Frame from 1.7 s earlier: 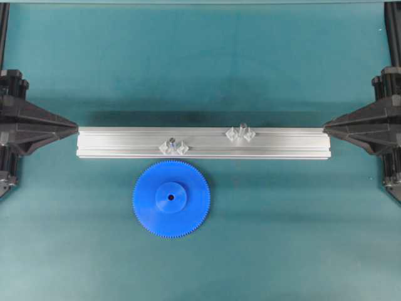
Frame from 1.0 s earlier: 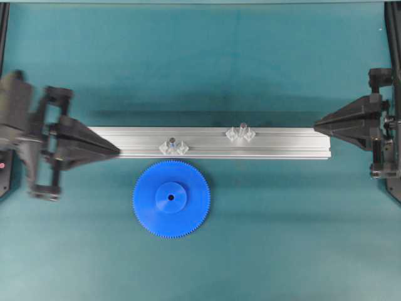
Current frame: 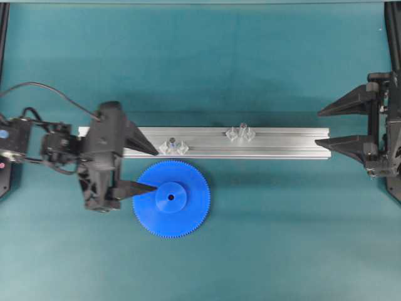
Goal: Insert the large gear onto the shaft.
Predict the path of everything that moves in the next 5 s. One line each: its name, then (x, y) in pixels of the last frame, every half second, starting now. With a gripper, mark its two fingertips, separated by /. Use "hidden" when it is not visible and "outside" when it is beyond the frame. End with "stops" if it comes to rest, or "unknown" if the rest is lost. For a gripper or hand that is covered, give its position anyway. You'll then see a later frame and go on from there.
large blue gear: (171, 199) (171, 199) (171, 199) (171, 199) (171, 199) (171, 199) (171, 199) (171, 199) (185, 196) (205, 177) (228, 150)
robot's left gripper: (156, 151)/(152, 194) (166, 169)/(160, 213) (174, 176)/(169, 218) (179, 179)/(176, 220) (180, 180)/(176, 220) (178, 177)/(175, 216) (178, 177)/(175, 216) (178, 180)/(175, 214) (185, 176)/(181, 211) (208, 161)/(200, 199) (236, 135)/(225, 171)
robot's right gripper: (317, 144)/(319, 110) (321, 145)/(324, 111) (325, 146)/(328, 112) (330, 147)/(332, 113) (331, 150)/(333, 116) (331, 150)/(333, 116) (332, 150)/(333, 116) (332, 151)/(333, 116) (332, 150)/(333, 116) (331, 149)/(332, 115) (333, 147)/(334, 113)

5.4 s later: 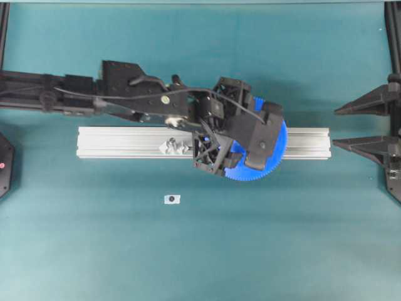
large blue gear: (246, 139) (249, 129) (247, 127) (244, 125) (243, 125) (243, 125) (244, 124) stops
robot's left gripper: (256, 123)/(244, 158) (261, 113)/(250, 148) (259, 109)/(248, 144) (255, 104)/(244, 138) (256, 105)/(246, 140) (251, 106)/(240, 140) (247, 104)/(238, 139) (243, 105)/(234, 139) (246, 102)/(237, 136) stops

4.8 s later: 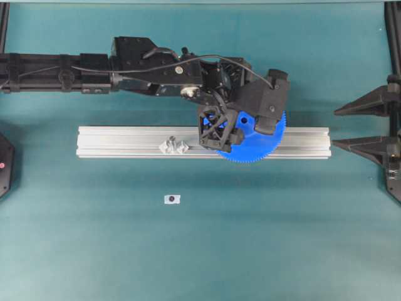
large blue gear: (244, 122) (244, 122) (244, 123) (243, 123) (243, 123) (243, 123) (243, 123) (242, 130) stops
robot's left gripper: (247, 99)/(238, 134) (248, 99)/(238, 137) (254, 98)/(244, 138) (256, 98)/(246, 138) (257, 97)/(246, 138) (259, 96)/(248, 137) (256, 97)/(246, 138) (254, 106)/(244, 145) (244, 101)/(236, 142) (234, 90)/(227, 134) (204, 82)/(202, 129)

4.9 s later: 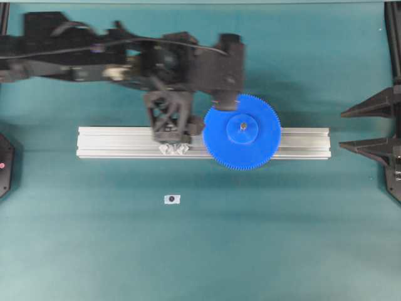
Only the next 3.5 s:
robot's left gripper: (210, 84)/(206, 130) (178, 83)/(176, 131) (155, 89)/(153, 137) (131, 96)/(130, 144) (121, 101)/(119, 147) (102, 102)/(101, 149) (72, 101)/(72, 150) (61, 108)/(61, 155)
robot's right gripper: (342, 146)/(343, 112) (348, 147)/(350, 113) (350, 146)/(352, 112) (349, 138)/(353, 105) stops

